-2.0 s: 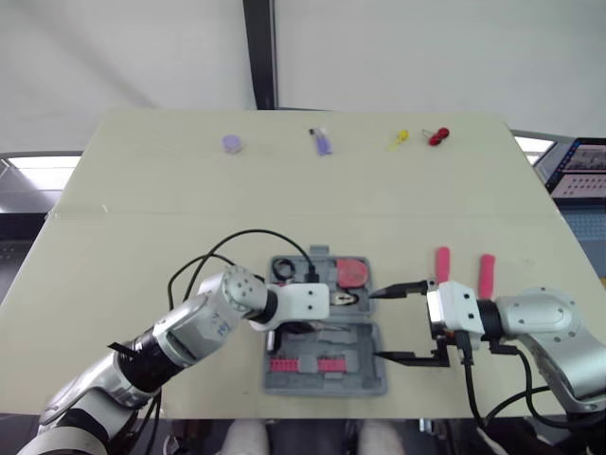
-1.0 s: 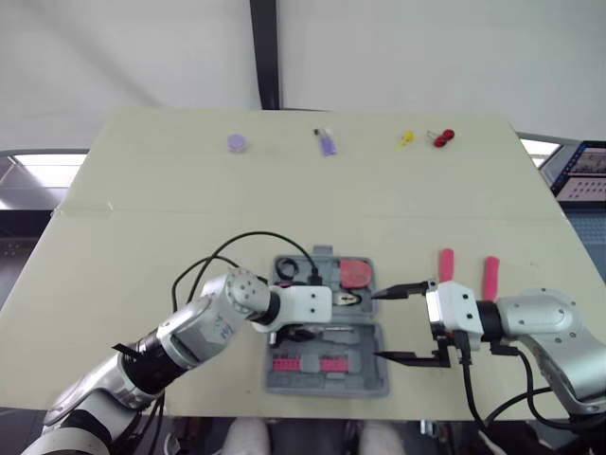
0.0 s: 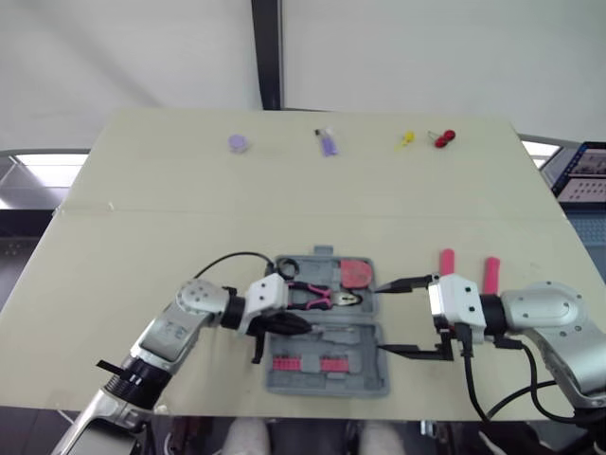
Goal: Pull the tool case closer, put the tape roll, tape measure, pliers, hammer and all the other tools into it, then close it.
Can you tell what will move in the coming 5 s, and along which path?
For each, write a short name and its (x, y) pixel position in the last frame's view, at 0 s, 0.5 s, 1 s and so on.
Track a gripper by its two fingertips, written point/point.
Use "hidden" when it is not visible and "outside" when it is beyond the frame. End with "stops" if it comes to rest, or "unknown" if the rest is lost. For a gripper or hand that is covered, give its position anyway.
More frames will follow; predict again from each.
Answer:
pink-handled hammer: (489, 302) (488, 301) (488, 301) (488, 302) (488, 302) (488, 303) (486, 302) (479, 298) stops
pink-handled screwdriver: (446, 287) (445, 286) (445, 286) (445, 287) (445, 287) (445, 288) (443, 287) (437, 283) stops
left gripper: (312, 326)/(311, 331) (319, 330)/(318, 335) (319, 329)/(318, 333) (321, 328)/(320, 332) (320, 327)/(319, 331) (319, 325)/(318, 330) (279, 309)/(285, 317) (175, 267)/(201, 286) (162, 247)/(193, 268) (172, 232)/(204, 253) (296, 239)/(311, 277)
right gripper: (374, 291)/(377, 346) (374, 291)/(377, 346) (374, 291)/(377, 346) (374, 291)/(377, 346) (374, 291)/(377, 345) (374, 291)/(377, 345) (406, 283)/(400, 328) (486, 264)/(456, 289) (519, 266)/(483, 279) (541, 273)/(501, 276) (511, 276)/(473, 278)

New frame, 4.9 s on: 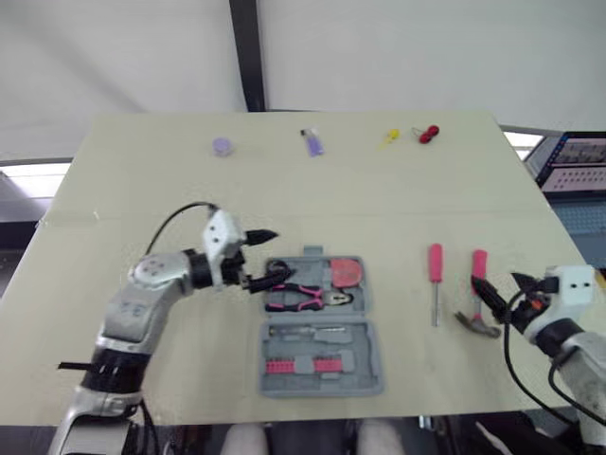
pink-handled hammer: (478, 296) (478, 296) (482, 298) (482, 298) (482, 298) (482, 298) (481, 298) (474, 296) (473, 285) (443, 277) (371, 298)
left gripper: (279, 234)/(296, 270) (362, 257)/(368, 303) (373, 266)/(378, 315) (372, 266)/(377, 314) (371, 267)/(376, 314) (369, 268)/(375, 315) (368, 269)/(375, 316) (369, 268)/(376, 315) (358, 256)/(362, 306) (316, 259)/(322, 310) (260, 299)/(277, 346)
right gripper: (511, 273)/(471, 276) (511, 288)/(483, 288) (502, 298)/(474, 295) (495, 304)/(468, 302) (492, 307)/(466, 304) (490, 309)/(468, 305) (486, 313)/(469, 308) (480, 311)/(470, 311) (482, 300)/(472, 302) (458, 288)/(451, 294) (394, 299)/(392, 308)

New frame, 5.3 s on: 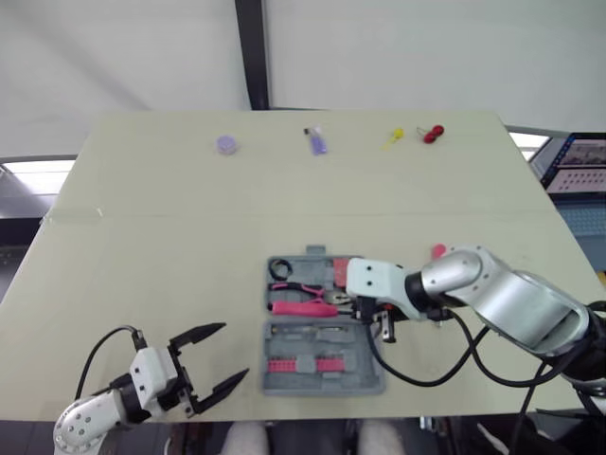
pink-handled hammer: (328, 310) (324, 336) (319, 342) (319, 342) (318, 343) (317, 344) (316, 348) stops
left gripper: (226, 323)/(250, 368) (228, 335)/(251, 381) (228, 337)/(252, 383) (227, 337)/(250, 382) (226, 336)/(249, 380) (225, 336)/(248, 379) (225, 336)/(248, 378) (225, 335)/(248, 377) (230, 331)/(253, 374) stops
right gripper: (356, 306)/(356, 316) (348, 331)/(348, 341) (340, 336)/(340, 346) (339, 336)/(339, 346) (336, 338)/(336, 347) (335, 339)/(335, 349) (334, 341)/(334, 355) (333, 343)/(333, 352) (316, 341)/(316, 348) (311, 340)/(311, 346) (310, 341)/(311, 346)

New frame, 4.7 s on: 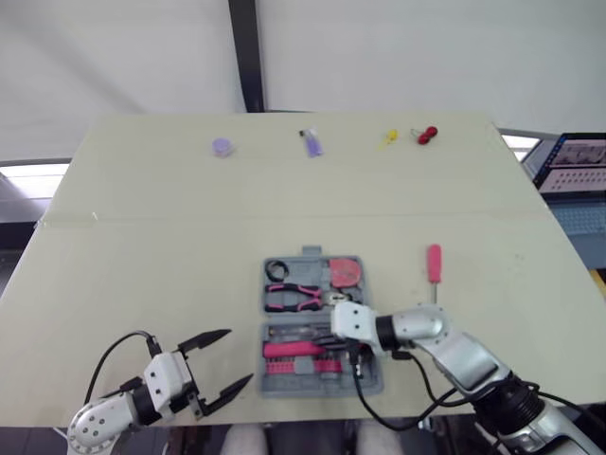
right gripper: (312, 340)/(312, 346) (310, 341)/(311, 346) (312, 341)/(313, 346) (311, 339)/(312, 345) (316, 340)/(317, 346) (308, 348)/(309, 354) stops

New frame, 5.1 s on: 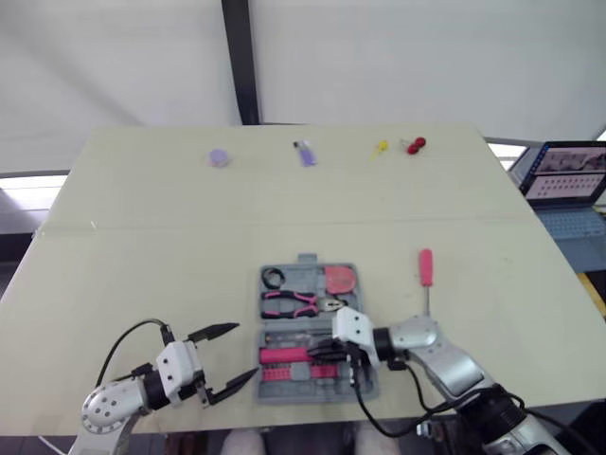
pink-handled screwdriver: (426, 286) (436, 284) (433, 282) (433, 282) (434, 282) (434, 282) (435, 282) (394, 312) (344, 350) (324, 372) (321, 377)
left gripper: (241, 324)/(259, 368) (232, 284)/(255, 319) (106, 276)/(147, 286) (173, 258)/(204, 280) (289, 238)/(303, 281) (319, 243)/(333, 287) (350, 247)/(363, 294) (304, 296)/(311, 352) (240, 355)/(239, 422) (214, 373)/(213, 445) (216, 370)/(220, 437)
right gripper: (306, 351)/(307, 355) (370, 285)/(363, 306) (512, 291)/(475, 295) (504, 287)/(467, 287) (458, 282)/(428, 279) (449, 282)/(428, 280) (440, 282)/(428, 282) (397, 311)/(390, 314) (345, 347)/(344, 353) (321, 368)/(321, 376) (315, 373)/(315, 380)

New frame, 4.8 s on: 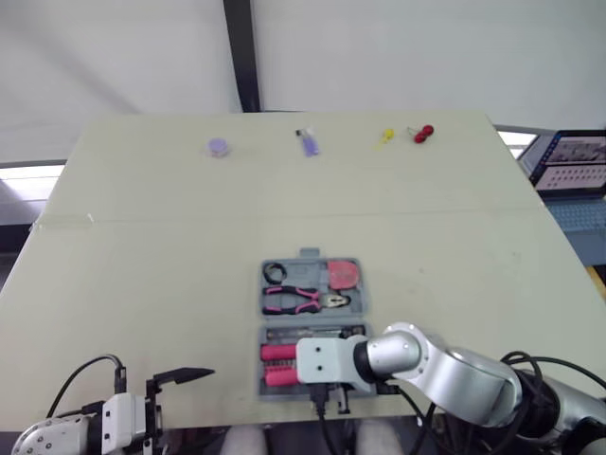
pink-handled screwdriver: (323, 373) (317, 381) stops
left gripper: (216, 371)/(220, 437) (216, 370)/(221, 436) (217, 370)/(223, 433) (224, 363)/(231, 424) (231, 357)/(240, 415) (233, 355)/(243, 412) (230, 340)/(242, 391) (221, 303)/(240, 342) (221, 291)/(238, 320) (223, 285)/(237, 305) (246, 299)/(254, 309)
right gripper: (318, 370)/(318, 377) (311, 377)/(311, 385) (307, 377)/(307, 385) (305, 378)/(306, 384) (304, 378)/(306, 384) (306, 382)/(307, 388) (324, 366)/(323, 377) (365, 320)/(358, 345) (390, 307)/(381, 329) (411, 302)/(401, 316) (390, 309)/(384, 317)

